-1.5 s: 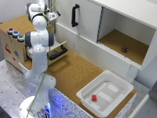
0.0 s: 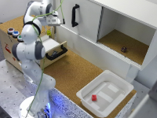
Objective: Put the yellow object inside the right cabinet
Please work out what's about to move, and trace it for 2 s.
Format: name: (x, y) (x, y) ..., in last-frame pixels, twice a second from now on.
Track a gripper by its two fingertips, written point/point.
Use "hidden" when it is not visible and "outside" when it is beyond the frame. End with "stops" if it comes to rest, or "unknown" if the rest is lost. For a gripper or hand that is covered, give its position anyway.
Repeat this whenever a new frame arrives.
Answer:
small yellow block: (49, 33) hidden hidden (88, 50) (95, 51)
gripper: (52, 30)/(48, 30) (63, 37)/(60, 36) (76, 42)/(73, 41) (89, 49)/(85, 48) (97, 50)/(94, 49)

